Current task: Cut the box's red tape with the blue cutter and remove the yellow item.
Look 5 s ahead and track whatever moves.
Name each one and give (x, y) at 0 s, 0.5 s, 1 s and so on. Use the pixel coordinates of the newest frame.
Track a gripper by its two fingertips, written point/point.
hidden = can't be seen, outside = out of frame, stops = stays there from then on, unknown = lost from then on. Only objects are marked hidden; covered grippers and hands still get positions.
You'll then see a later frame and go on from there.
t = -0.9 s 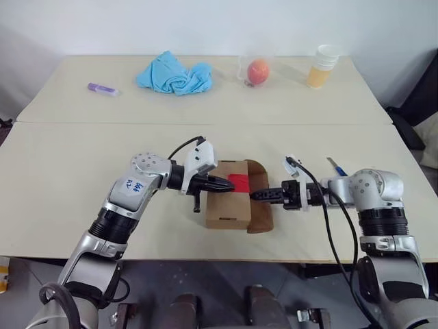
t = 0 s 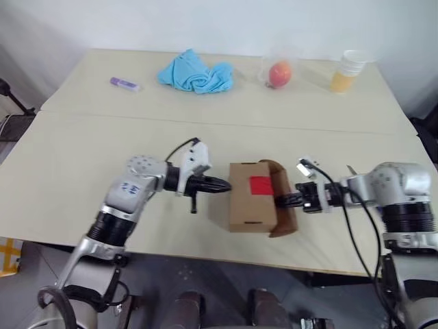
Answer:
cardboard box with red tape: (262, 197) (305, 193) (311, 187) (318, 187) (328, 186) (331, 185) (328, 184) (322, 184) (339, 188) (316, 188) (308, 187)
yellow plush toy: hidden hidden hidden hidden hidden hidden hidden hidden hidden (283, 196) (272, 196)
left gripper: (232, 188)/(231, 185) (271, 196)/(270, 193) (273, 197)/(272, 195) (280, 201)/(279, 199) (293, 204)/(291, 202) (295, 198)/(294, 196) (290, 182)/(289, 180) (321, 180)/(320, 178) (309, 190)/(308, 187) (267, 186)/(266, 184) (219, 196)/(215, 184)
right gripper: (274, 202)/(275, 199) (313, 197)/(314, 194) (320, 186)/(322, 183) (325, 183)/(327, 180) (333, 179)/(335, 177) (335, 177)/(336, 175) (331, 175)/(332, 173) (324, 175)/(325, 172) (355, 180)/(356, 177) (344, 181)/(345, 178) (352, 187)/(359, 168)

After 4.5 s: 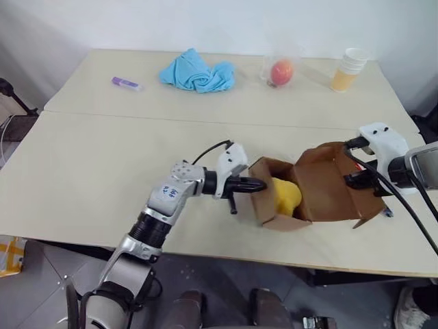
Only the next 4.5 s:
cardboard box with red tape: (316, 188) (308, 187) (301, 186) (299, 186) (308, 187) (310, 192) (300, 190) (289, 188) (299, 192) (299, 192)
yellow plush toy: (283, 196) (272, 196) (262, 197) (258, 197) (264, 198) (269, 191) (253, 148) (237, 105) (156, 145) (139, 155)
left gripper: (267, 186)/(266, 184) (219, 196)/(215, 184) (171, 205)/(165, 184) (158, 214)/(153, 193) (223, 204)/(227, 185) (266, 191)/(272, 174) (248, 147)/(249, 136) (230, 103)/(227, 97) (153, 145)/(142, 138) (99, 195)/(83, 177)
right gripper: (344, 181)/(345, 178) (352, 187)/(359, 168) (360, 194)/(373, 159) (377, 207)/(393, 161) (386, 229)/(406, 180) (386, 241)/(410, 192) (363, 225)/(386, 177) (340, 209)/(363, 162) (302, 201)/(319, 157) (312, 215)/(323, 169)

